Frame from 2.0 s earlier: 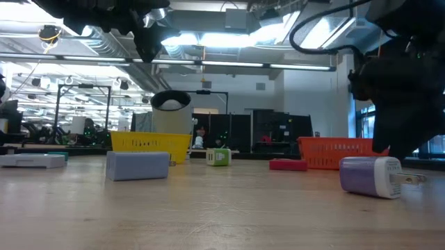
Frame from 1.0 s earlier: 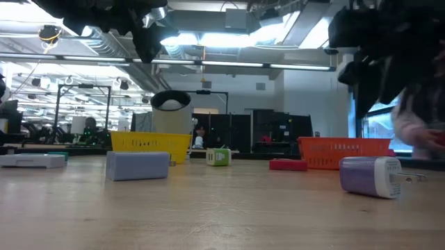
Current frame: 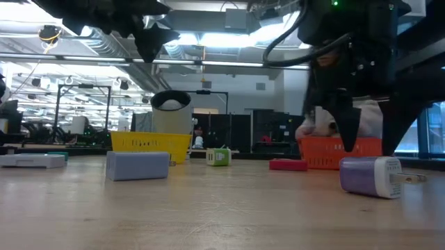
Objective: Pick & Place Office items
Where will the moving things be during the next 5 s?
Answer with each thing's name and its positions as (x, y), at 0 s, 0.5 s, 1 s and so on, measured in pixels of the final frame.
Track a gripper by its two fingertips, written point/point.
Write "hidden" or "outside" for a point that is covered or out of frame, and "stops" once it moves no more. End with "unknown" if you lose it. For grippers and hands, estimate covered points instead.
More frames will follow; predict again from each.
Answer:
red box: hidden hidden hidden (380, 167) (380, 167) hidden (376, 153) (345, 120) (344, 111) (346, 126) (332, 133)
robot's left gripper: (179, 36)/(169, 12) (178, 34)/(168, 10) (178, 35)/(168, 11) (177, 36)/(167, 12) (177, 36)/(167, 12) (179, 39)/(171, 16) (181, 37)/(174, 15) (177, 25)/(168, 2) (160, 19)/outside (157, 20)/outside (155, 25)/(144, 3)
robot's right gripper: (386, 157)/(350, 152) (390, 144)/(353, 142) (398, 139)/(355, 140) (407, 152)/(361, 150) (410, 173)/(364, 167) (406, 181)/(373, 176) (381, 161)/(356, 160) (350, 126)/(337, 128) (338, 108)/(335, 112) (349, 137)/(347, 141) (342, 142)/(345, 146)

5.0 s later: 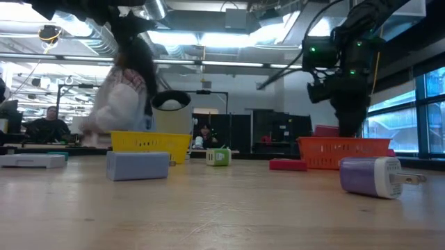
robot's left gripper: (155, 25)/(144, 3) (155, 26)/(144, 4) (155, 26)/(144, 5) (155, 42)/(150, 20) (201, 72)/(201, 60) (236, 99)/(238, 94) (260, 137)/(262, 138) (274, 149)/(276, 152) (276, 155)/(278, 160) (278, 162)/(281, 168) (278, 164)/(280, 167)
robot's right gripper: (342, 142)/(345, 146) (344, 140)/(346, 145) (328, 106)/(334, 115) (301, 73)/(309, 88) (288, 37)/(296, 55) (293, 30)/(300, 50) (294, 29)/(300, 48) (293, 28)/(298, 45) (291, 22)/(296, 41) (291, 19)/(295, 39) (297, 13)/(299, 34)

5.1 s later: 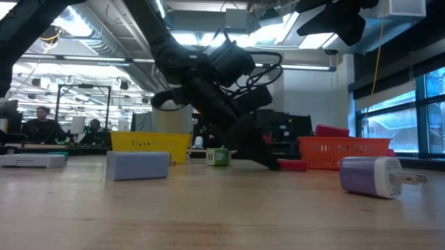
flat red box: (288, 165) (277, 139) (235, 107) (181, 107) (156, 132) hidden hidden hidden hidden hidden hidden
robot's left gripper: (277, 163)/(279, 166) (268, 140)/(270, 140) (231, 99)/(231, 97) (169, 100)/(170, 98) (145, 135)/(146, 136) (151, 133)/(153, 134) (148, 88)/(151, 87) (140, 36)/(145, 24) (144, 43)/(147, 34) stops
robot's right gripper: (297, 12)/(299, 34) (296, 9)/(298, 31) (296, 9)/(297, 30) (297, 7)/(297, 28) (297, 6)/(297, 28) (290, 11)/(292, 33) (288, 17)/(291, 40) (269, 46)/(278, 62) (232, 95)/(247, 108) (216, 119)/(234, 128) (211, 124)/(228, 133)

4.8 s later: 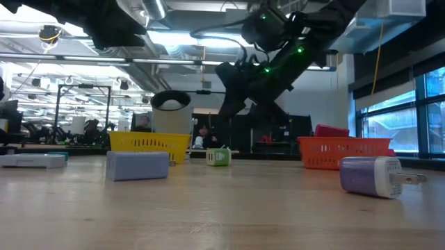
green and white charger: (218, 157) (218, 157) (218, 157) (220, 157) (223, 157) (224, 157) (224, 139) (237, 116) (266, 93) (319, 101) (348, 120)
robot's right gripper: (217, 124)/(234, 133) (204, 127)/(221, 133) (211, 136)/(228, 141) (207, 157)/(225, 160) (208, 160)/(223, 163) (209, 160)/(223, 163) (210, 143)/(223, 147) (223, 117)/(235, 121) (249, 89)/(260, 92) (304, 102)/(315, 107) (331, 123)/(345, 128)

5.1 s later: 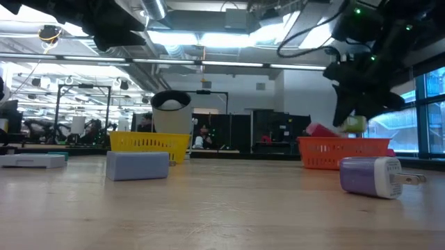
green and white charger: (353, 124) (357, 126) (355, 135) (358, 137) (359, 139) (359, 139) (359, 139) (359, 139) hidden hidden hidden
robot's left gripper: (145, 42)/(145, 29) (145, 42)/(145, 29) (145, 42)/(145, 29) (146, 39)/(144, 25) (146, 39)/(145, 23) (147, 36)/(145, 19) (147, 33)/(144, 16) stops
robot's right gripper: (335, 126)/(349, 131) (338, 128)/(352, 133) (336, 139)/(351, 142) (328, 128)/(344, 131) (323, 89)/(334, 102) (355, 103)/(365, 120) (366, 118)/(377, 128) (356, 140)/(371, 147) (365, 177)/(377, 176) (362, 181)/(371, 179) (362, 176)/(367, 173)

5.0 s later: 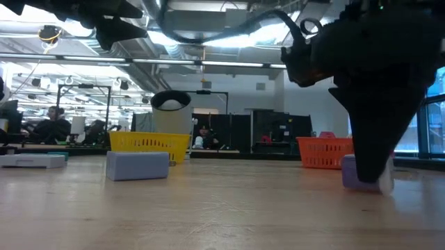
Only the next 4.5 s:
purple and white charger: (369, 174) (335, 107) (327, 93) (334, 115) (342, 138) (342, 140) (343, 142) stops
pale grey charger: (138, 166) (138, 166) (138, 166) (138, 166) (138, 166) (138, 166) (137, 166) (137, 166) (131, 165) (127, 164)
robot's left gripper: (147, 34)/(143, 16) (146, 32)/(141, 13) (146, 30)/(140, 12) (146, 29)/(140, 11) (146, 31)/(140, 12) (144, 40)/(139, 9) (143, 87)/(147, 56) (131, 149)/(139, 137) (117, 150)/(123, 144) (117, 129)/(108, 125)
robot's right gripper: (362, 176)/(367, 173) (318, 105)/(324, 105) (333, 99)/(340, 100) (331, 130)/(338, 130) (338, 139)/(346, 139) (334, 138)/(346, 138) (329, 128)/(339, 128) (316, 109)/(324, 112) (313, 104)/(320, 108) (313, 103)/(319, 107)

